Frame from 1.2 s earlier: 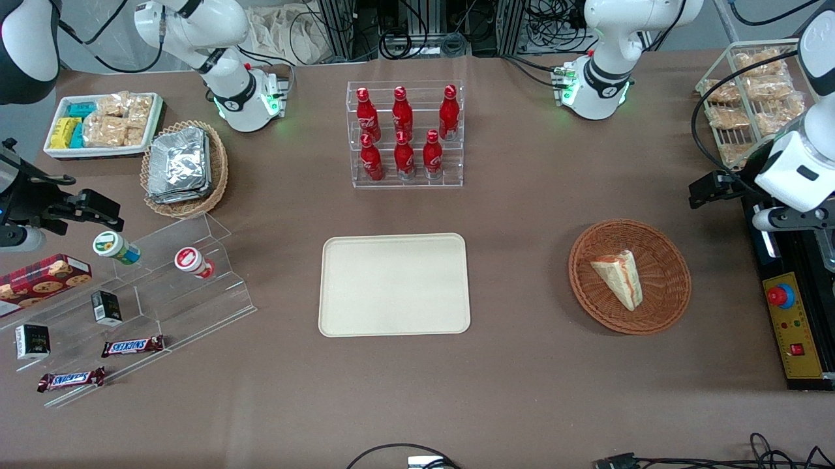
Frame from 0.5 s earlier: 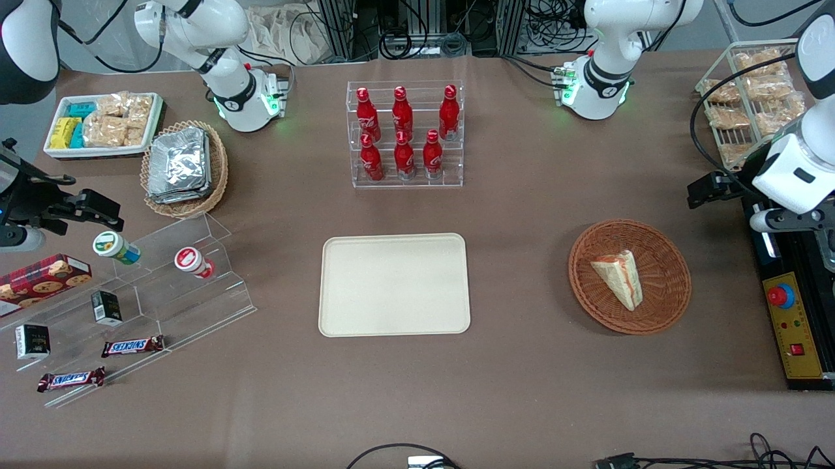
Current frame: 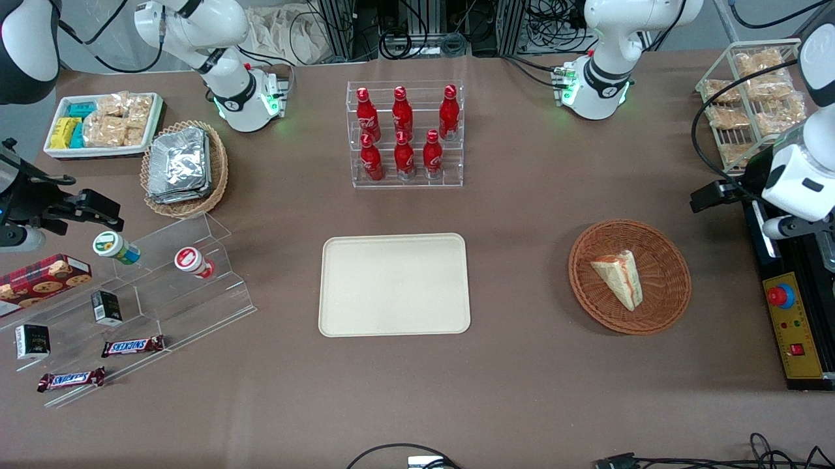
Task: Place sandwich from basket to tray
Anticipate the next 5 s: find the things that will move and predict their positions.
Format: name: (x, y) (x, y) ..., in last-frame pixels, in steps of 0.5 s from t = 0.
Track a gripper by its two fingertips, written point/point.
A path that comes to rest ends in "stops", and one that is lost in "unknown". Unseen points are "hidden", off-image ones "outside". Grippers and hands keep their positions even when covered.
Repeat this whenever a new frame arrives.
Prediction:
wrapped triangular sandwich: (620, 278) (620, 278) (620, 278) (619, 278) (617, 279) (615, 273) (586, 272) (529, 281) (483, 284) (458, 284) (453, 284)
gripper: (694, 208)/(743, 197) (661, 245)/(700, 228) (636, 274)/(669, 258) (611, 286)/(639, 269) (605, 284)/(625, 272) (606, 276)/(616, 271) (582, 272)/(590, 271) (520, 279)/(527, 280) (466, 280)/(472, 281) (450, 282)/(456, 283) (438, 284)/(464, 287)

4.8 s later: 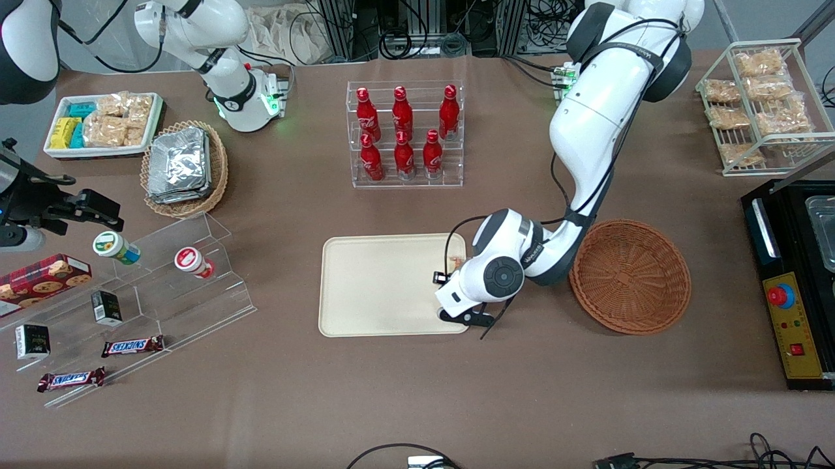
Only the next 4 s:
gripper: (443, 281)/(461, 284) (443, 298)/(479, 302) (540, 291)/(583, 292) (638, 236)/(690, 236) (666, 203)/(720, 200) (661, 196)/(713, 193) (696, 196)/(749, 188) (699, 198)/(753, 194) (699, 199)/(753, 196)

